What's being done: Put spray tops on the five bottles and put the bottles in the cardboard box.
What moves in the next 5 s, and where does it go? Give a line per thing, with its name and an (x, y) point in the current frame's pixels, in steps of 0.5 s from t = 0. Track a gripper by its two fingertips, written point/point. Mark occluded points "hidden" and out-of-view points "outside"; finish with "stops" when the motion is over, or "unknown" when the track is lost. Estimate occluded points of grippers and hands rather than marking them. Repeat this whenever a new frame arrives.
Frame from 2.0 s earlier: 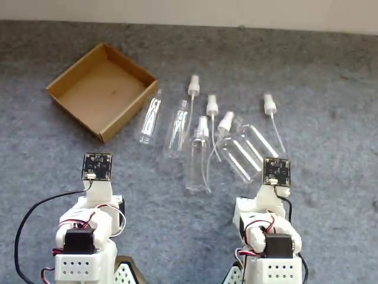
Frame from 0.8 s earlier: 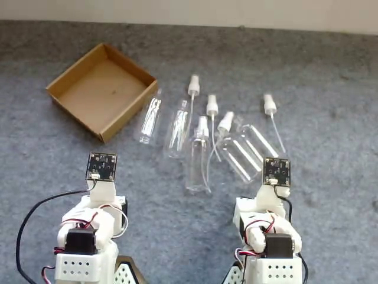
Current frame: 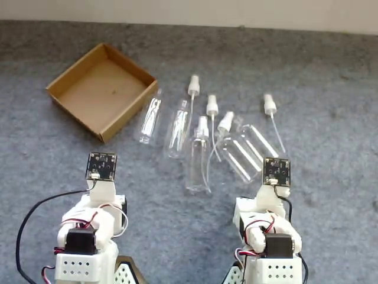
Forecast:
left gripper: (103, 196)/(108, 196) (103, 183)/(108, 183) (103, 183)/(108, 183) (103, 183)/(108, 183) (102, 183)/(107, 184) (99, 183)/(104, 184) (92, 176)/(96, 178) (81, 172)/(84, 175) (78, 171)/(81, 174) (87, 150)/(93, 153) (121, 128)/(135, 137)

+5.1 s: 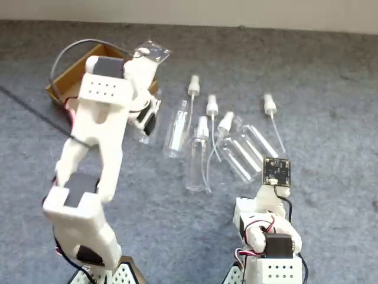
clear plastic bottle: (150, 118) (150, 118) (153, 118) (156, 118) (156, 114) (153, 108) (149, 116) (143, 133) (137, 151) (136, 162) (139, 165)
left gripper: (129, 124)/(145, 134) (141, 116)/(168, 125) (142, 118)/(170, 126) (144, 120)/(172, 126) (144, 115)/(171, 121) (142, 106)/(168, 112) (137, 114)/(164, 121) (130, 133)/(159, 141) (123, 152)/(154, 162) (123, 160)/(156, 170) (129, 157)/(161, 168)

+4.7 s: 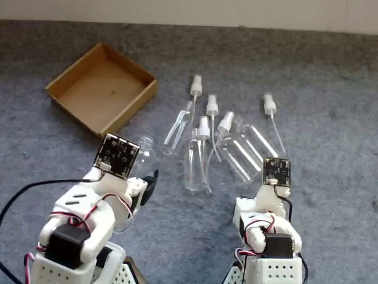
clear plastic bottle: (137, 165) (141, 166) (142, 169) (144, 167) (145, 164) (145, 164) (145, 164) (145, 164) (144, 162) (140, 156) (138, 153)
left gripper: (126, 160)/(158, 170) (131, 156)/(162, 166) (133, 157)/(164, 169) (135, 155)/(165, 167) (137, 153)/(167, 164) (137, 153)/(167, 164) (137, 153)/(167, 164) (137, 153)/(167, 164) (135, 151)/(166, 160) (127, 149)/(161, 153) (123, 147)/(158, 150)
right gripper: (259, 200)/(263, 201) (259, 200)/(263, 201) (259, 200)/(263, 201) (258, 199)/(263, 200) (258, 198)/(262, 199) (253, 164)/(258, 164) (292, 156)/(296, 156) (302, 146)/(307, 146) (299, 133)/(310, 134) (280, 118)/(297, 116) (267, 111)/(285, 109)

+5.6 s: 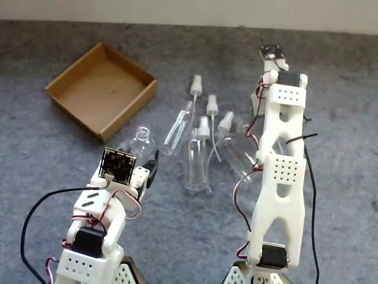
clear plastic bottle: (138, 153) (138, 153) (138, 153) (152, 164) (161, 170) (168, 175) (183, 187) (184, 189) (184, 189) (189, 192) (196, 200)
white spray top with tube: (273, 115) (272, 115) (274, 114) hidden hidden (308, 76) (273, 112) (241, 118) (235, 118) stops
left gripper: (123, 147)/(158, 150) (123, 147)/(158, 150) (123, 147)/(158, 150) (139, 155)/(172, 161) (148, 160)/(180, 168) (156, 165)/(187, 176) (170, 175)/(201, 192) (172, 176)/(203, 194) (172, 176)/(203, 194) (176, 179)/(206, 197) (185, 186)/(214, 207)
right gripper: (263, 109)/(280, 107) (265, 109)/(276, 107) (267, 106)/(278, 105) (282, 72)/(296, 71) (298, 51)/(315, 50) (295, 70)/(320, 68) (258, 108)/(285, 103) (230, 110)/(253, 108) (226, 106)/(248, 110) (224, 109)/(245, 113) (224, 106)/(245, 111)

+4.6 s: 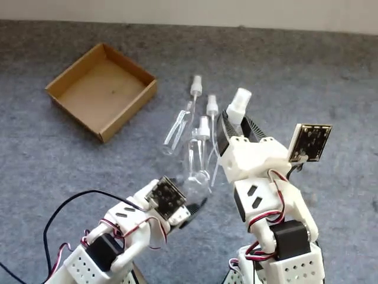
clear plastic bottle: (190, 193) (197, 201) (190, 188) (189, 186) (190, 188) (189, 189) (180, 181) (160, 167) (135, 152) (117, 140) (114, 137)
white spray top with tube: (232, 121) (233, 118) (231, 121) (215, 143) (207, 156) (205, 168) (195, 161) (172, 145) (141, 128) (115, 115) (103, 111)
left gripper: (177, 179)/(207, 198) (187, 188)/(216, 209) (179, 174)/(210, 191) (178, 173)/(211, 189) (179, 174)/(211, 193) (179, 175)/(210, 194) (171, 167)/(203, 181) (150, 154)/(185, 162) (123, 141)/(159, 141) (102, 132)/(139, 124) (96, 132)/(134, 118)
right gripper: (223, 111)/(244, 114) (224, 105)/(246, 111) (224, 108)/(245, 114) (206, 135)/(227, 137) (198, 154)/(220, 151) (192, 173)/(221, 164) (192, 184)/(224, 170) (191, 179)/(217, 167) (189, 166)/(202, 160) (175, 164)/(180, 162) (160, 173)/(164, 169)

